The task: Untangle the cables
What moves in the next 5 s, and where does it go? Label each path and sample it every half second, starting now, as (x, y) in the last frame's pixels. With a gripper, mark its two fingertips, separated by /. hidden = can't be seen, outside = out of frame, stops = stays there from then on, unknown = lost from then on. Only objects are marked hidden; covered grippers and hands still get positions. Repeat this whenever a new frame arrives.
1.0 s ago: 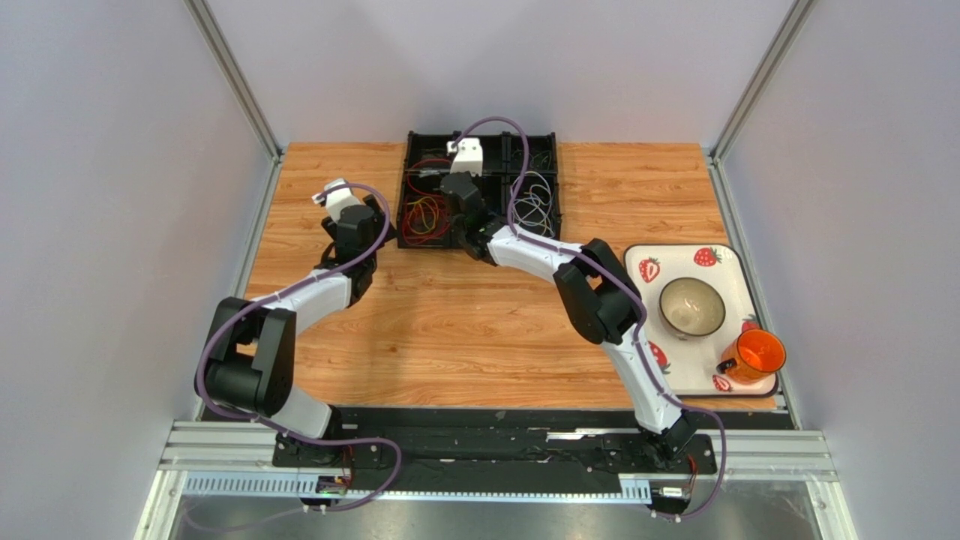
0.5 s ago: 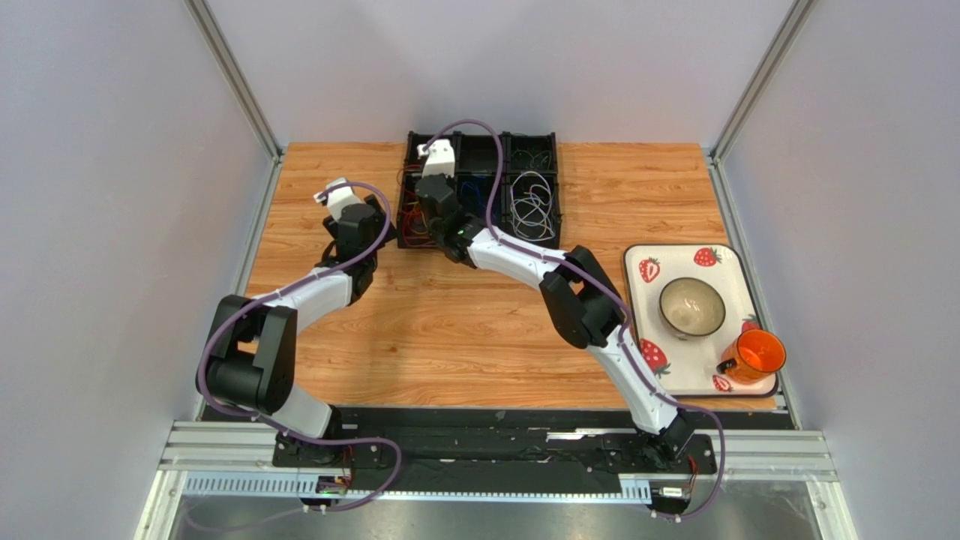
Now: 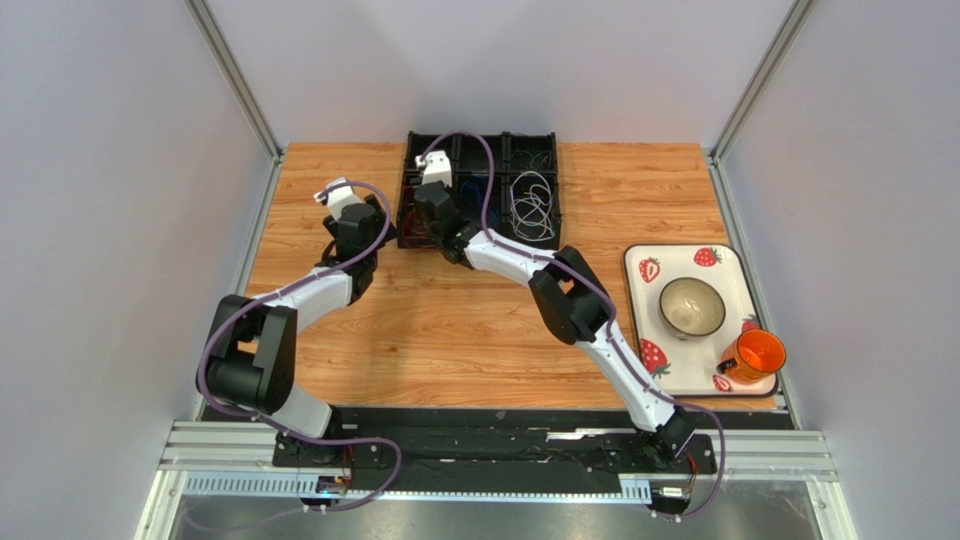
robot's right gripper: (428, 193)/(445, 190) (431, 171)/(456, 170) (435, 180)/(468, 180) (436, 195)/(465, 195) (450, 218)/(472, 217) (454, 224)/(462, 224) (457, 221)/(457, 221) (434, 173)/(434, 173) (438, 194)/(438, 194) (436, 201)/(447, 199) (430, 187)/(456, 182)

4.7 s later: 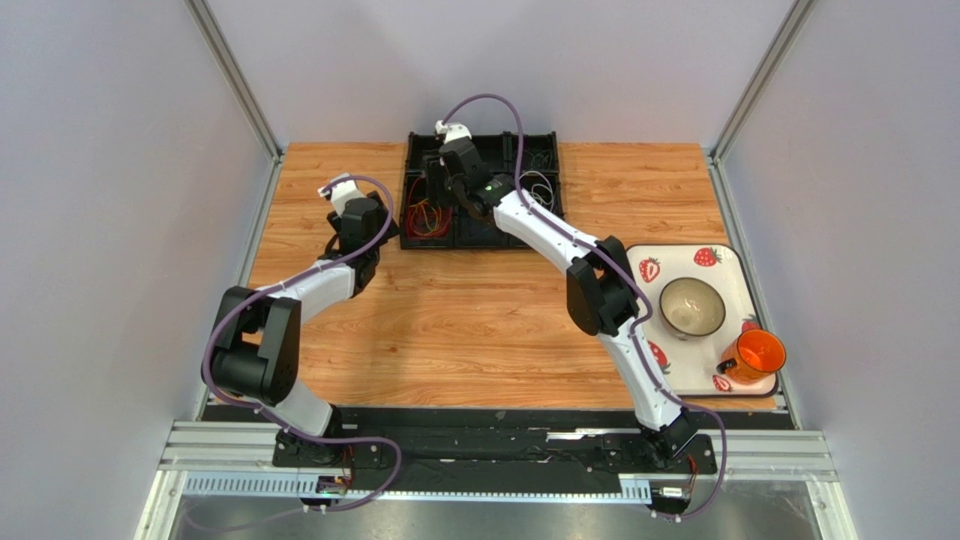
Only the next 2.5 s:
robot's left gripper: (362, 229)/(385, 217) (362, 228)/(385, 217) (365, 236)/(391, 225) (346, 229)/(383, 217) (314, 278)/(348, 263) (311, 284)/(348, 278)
robot's right gripper: (431, 193)/(450, 189) (423, 167)/(452, 161) (479, 232)/(509, 226) (506, 272)/(539, 268) (516, 301)/(548, 298) (518, 300)/(549, 298)

